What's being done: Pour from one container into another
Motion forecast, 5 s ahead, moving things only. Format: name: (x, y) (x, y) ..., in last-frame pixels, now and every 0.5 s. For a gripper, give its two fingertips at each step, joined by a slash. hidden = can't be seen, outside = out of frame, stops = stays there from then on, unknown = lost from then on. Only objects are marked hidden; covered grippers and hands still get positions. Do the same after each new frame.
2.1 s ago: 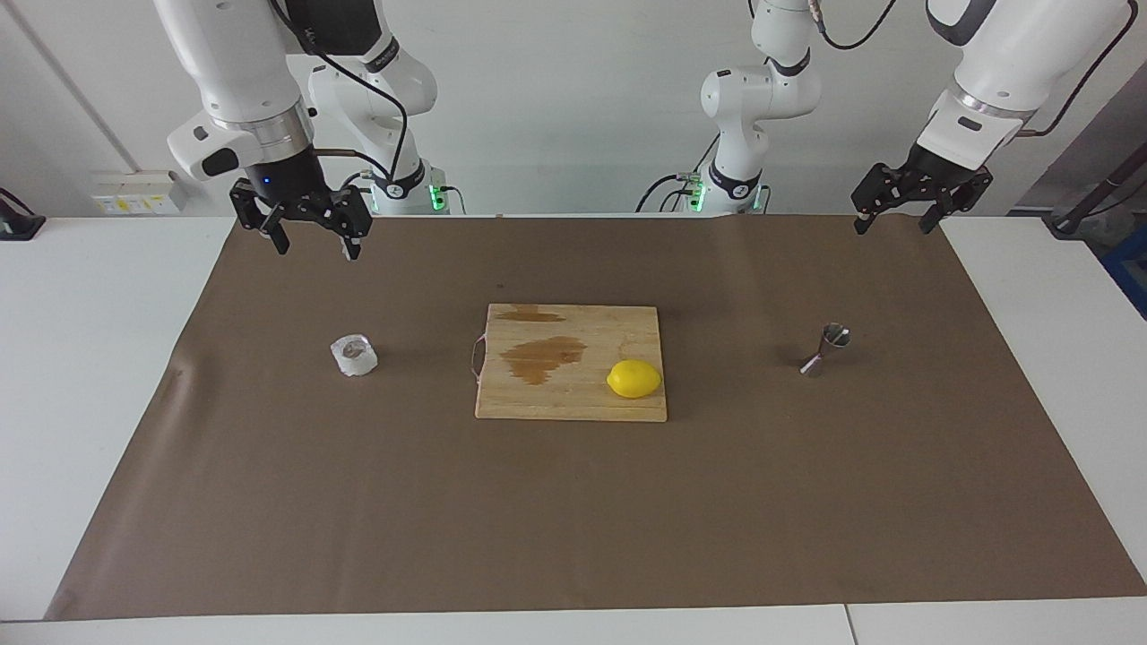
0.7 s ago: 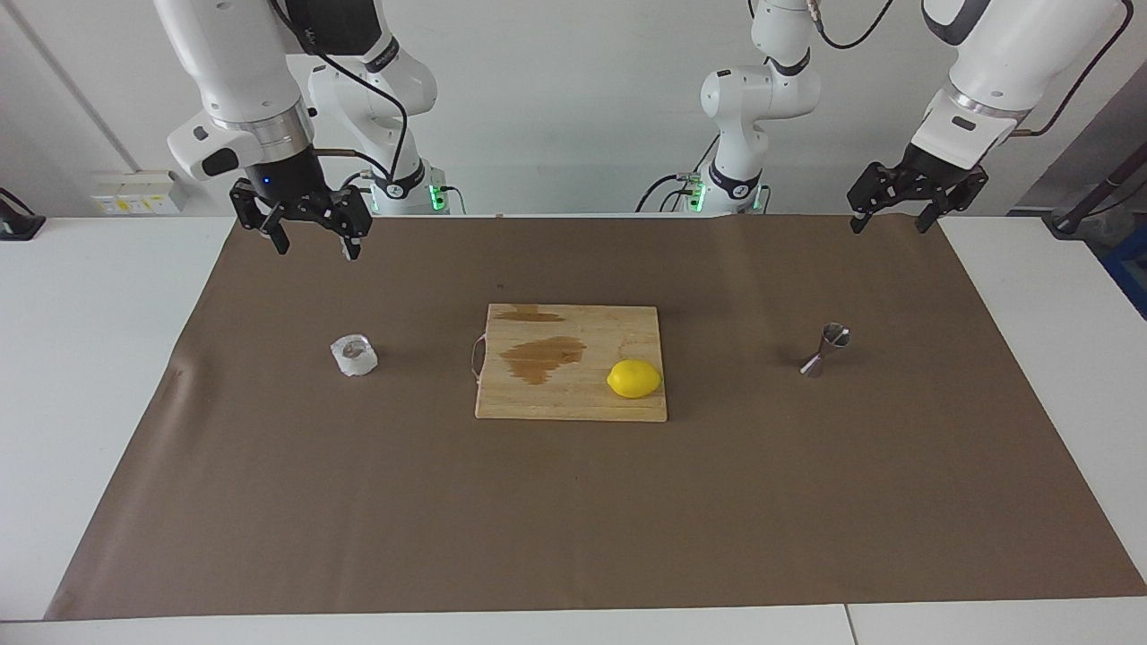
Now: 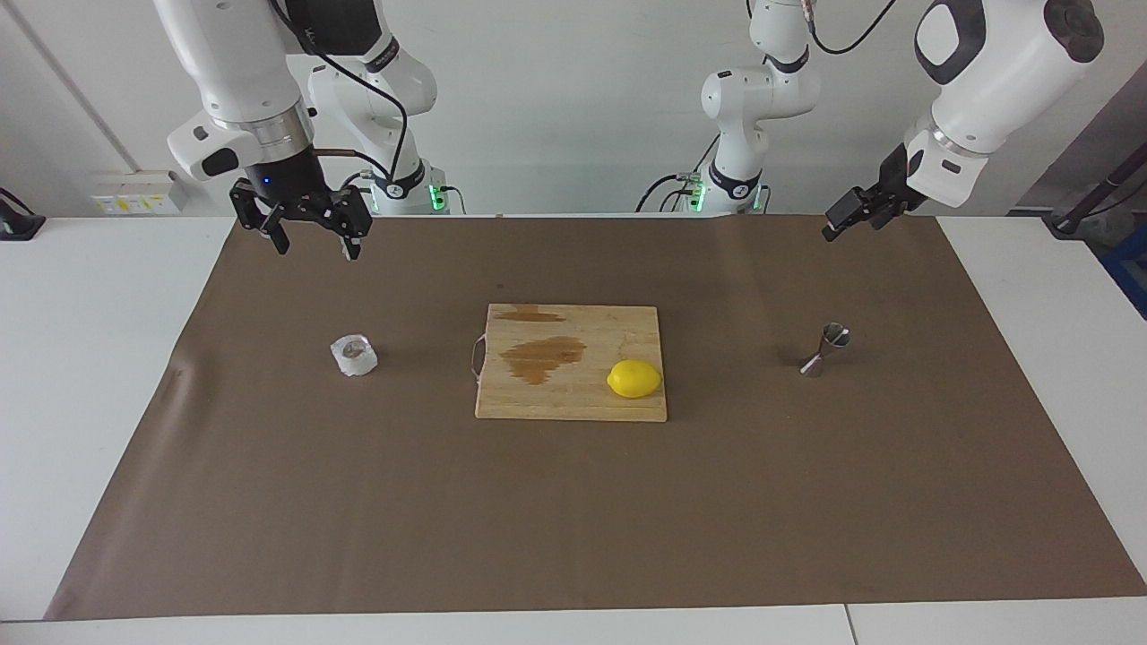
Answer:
robot's left gripper: (831, 236)/(874, 225) (816, 264)/(849, 252) (826, 277)/(846, 258) (825, 306)/(835, 282) (837, 330)/(838, 300) (839, 345)/(833, 311) (838, 354)/(829, 318) stops

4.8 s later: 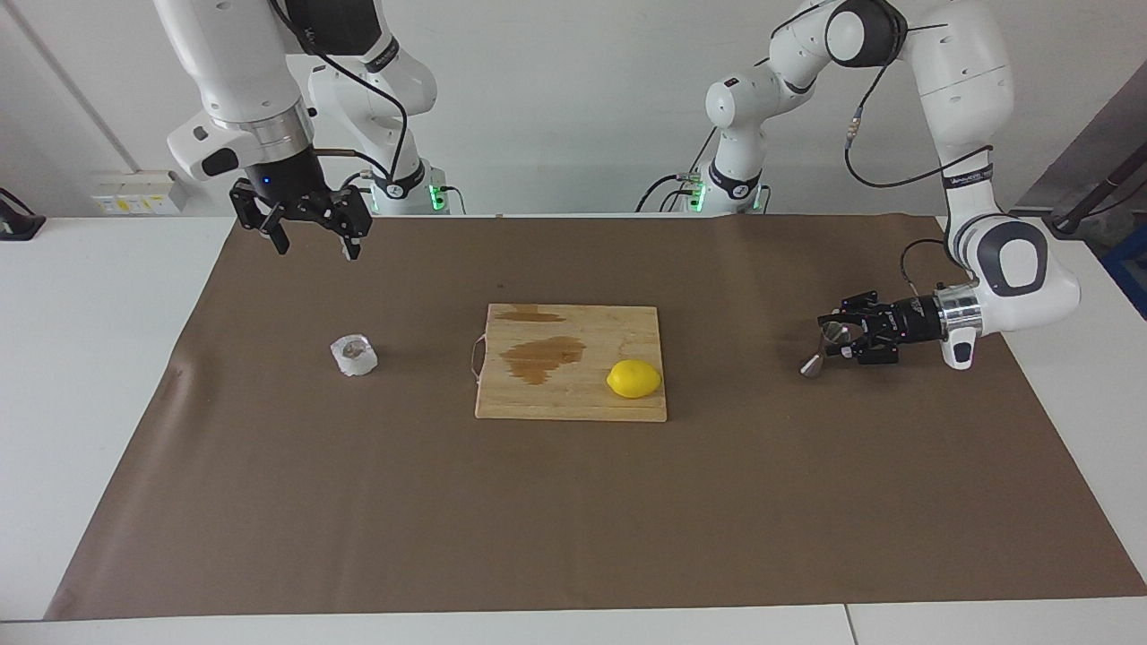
metal jigger: (824, 349) (824, 348) (824, 348) (799, 341) (764, 323) (682, 305) (597, 318) (570, 328) (558, 334) stops
robot's left gripper: (829, 351)/(822, 324) (831, 347)/(825, 328) (830, 347)/(824, 328) (809, 345)/(804, 326) (771, 324)/(768, 303) (687, 302)/(685, 280) (597, 322)/(592, 299) (565, 332)/(558, 310) (558, 340)/(550, 318) stops

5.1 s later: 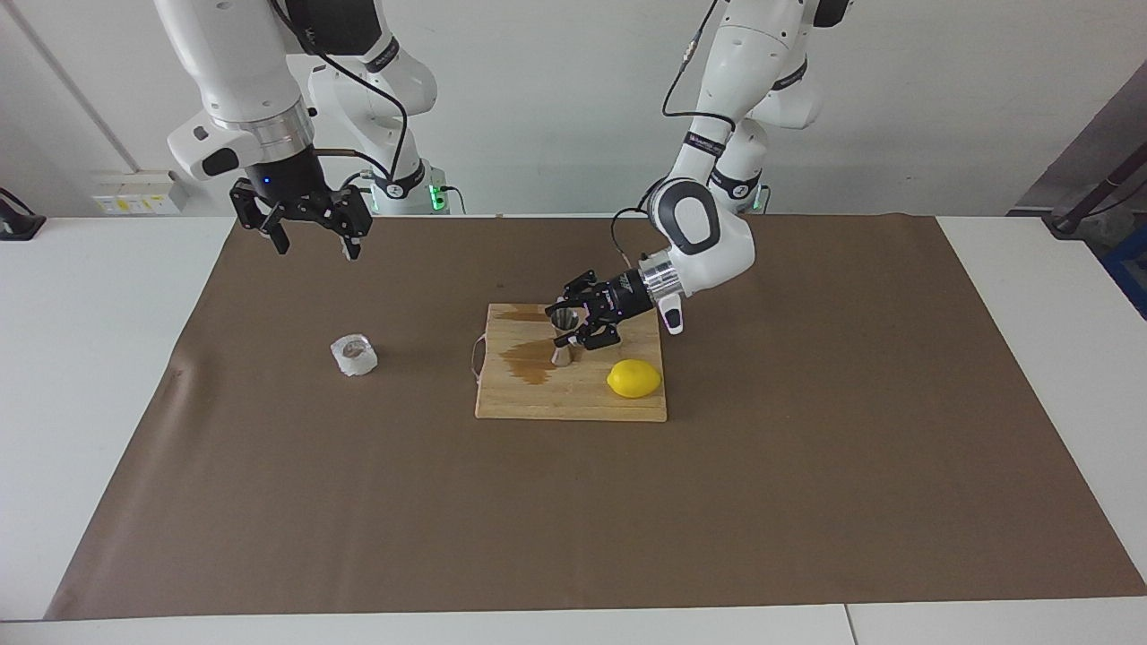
robot's left gripper: (557, 345)/(548, 317) (561, 343)/(548, 303) (563, 315)/(551, 276) (593, 314)/(591, 280) (622, 312)/(636, 285) (654, 310)/(689, 295) (692, 285)/(742, 280) (786, 261)/(836, 256) (830, 238)/(890, 241) (834, 239)/(893, 242) (847, 239)/(904, 238)
robot's right gripper: (288, 249)/(354, 253) (288, 249)/(354, 253) (288, 249)/(354, 253) (288, 249)/(354, 253) (267, 249)/(332, 255) (288, 279)/(351, 265) (277, 310)/(325, 277) (314, 364)/(337, 322) (331, 370)/(349, 329) (341, 373)/(356, 333) (352, 372)/(364, 339)

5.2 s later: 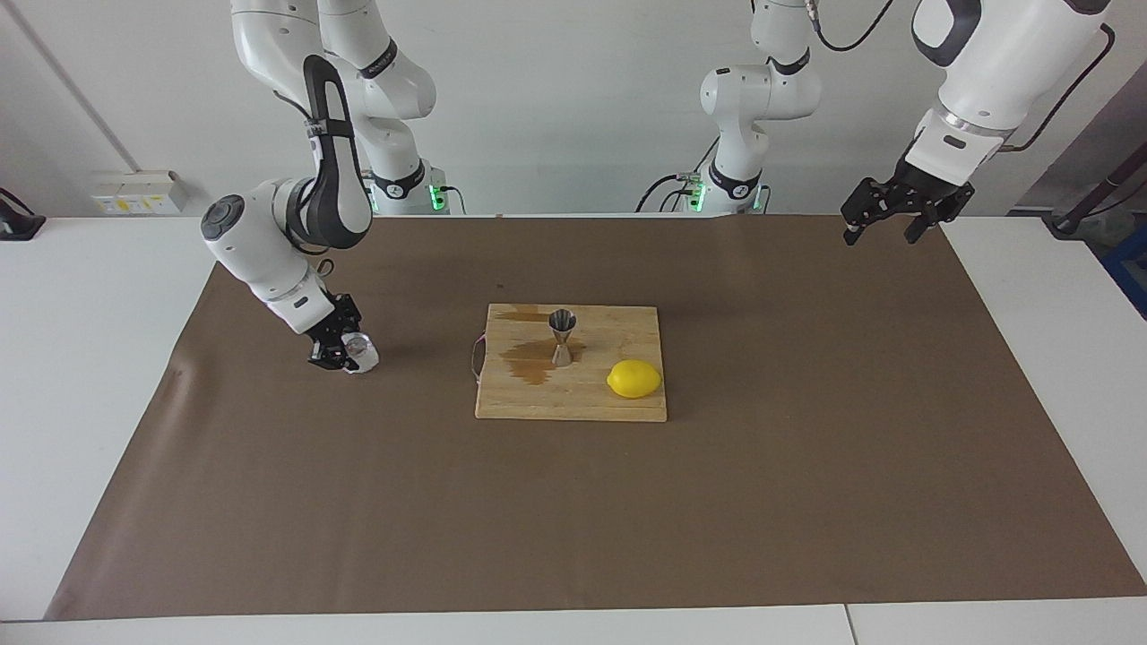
small translucent white cup: (357, 353) (367, 357) (421, 349) (459, 339) (485, 331) (504, 329) (517, 326) (526, 324) (528, 325) stops
robot's right gripper: (356, 369)/(364, 346) (368, 371)/(375, 350) (419, 365)/(427, 343) (456, 353)/(466, 331) (484, 345)/(493, 324) (503, 344)/(508, 324) (515, 341)/(519, 321) (528, 337)/(530, 318) (531, 338)/(529, 320) (531, 340)/(527, 322) (539, 335)/(537, 318)

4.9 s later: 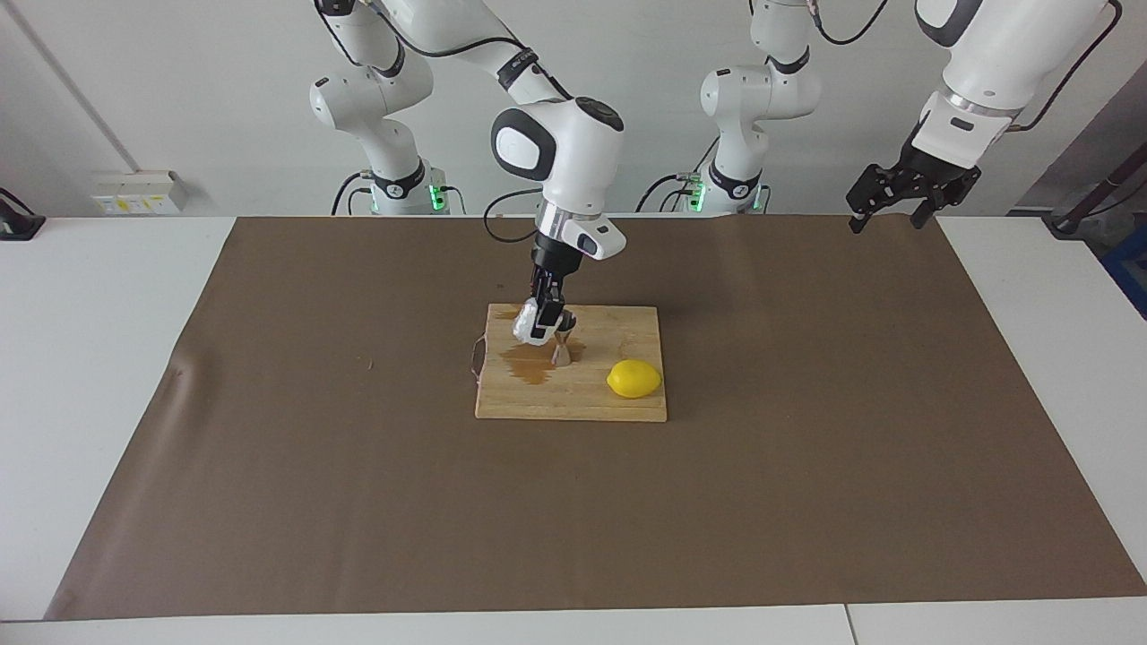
small translucent white cup: (536, 322) (541, 319) (529, 328) (509, 335) (471, 347) (416, 354) (384, 357) stops
robot's right gripper: (538, 336)/(536, 319) (543, 332)/(543, 314) (529, 342)/(530, 322) (511, 350)/(513, 328) (473, 366)/(475, 343) (415, 370)/(416, 347) (385, 372)/(387, 350) (375, 367)/(384, 324) (322, 323)/(357, 282) (276, 316)/(341, 290) (291, 270)/(353, 275)

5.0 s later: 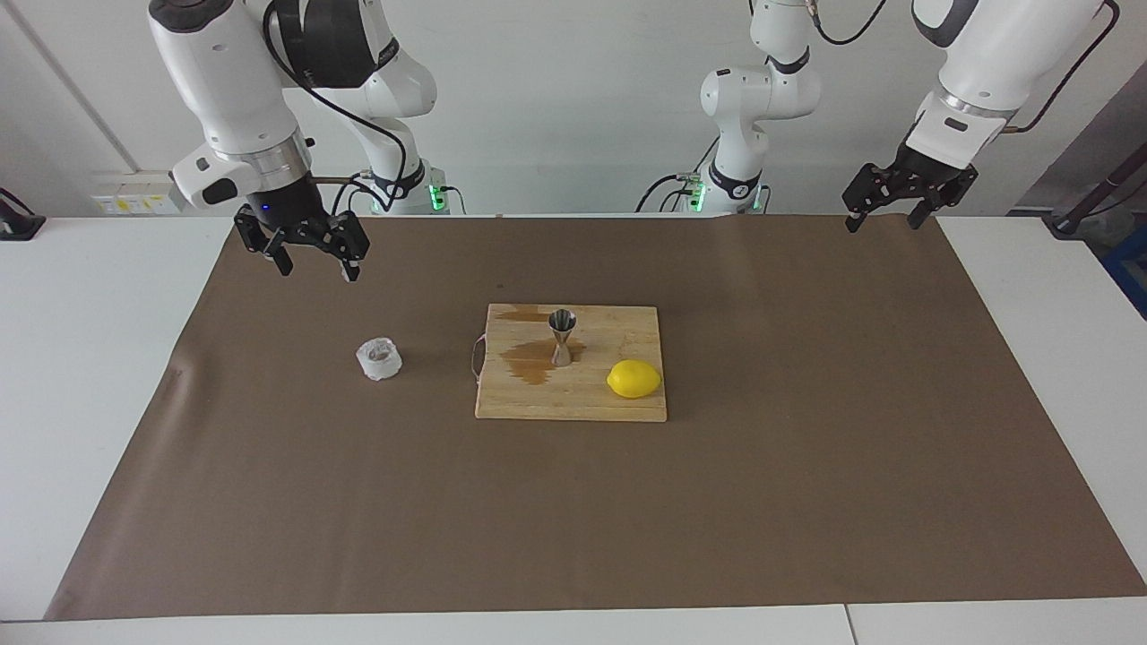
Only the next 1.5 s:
robot's right gripper: (291, 272)/(353, 276) (291, 253)/(352, 262) (289, 250)/(350, 259) (282, 241)/(343, 250)

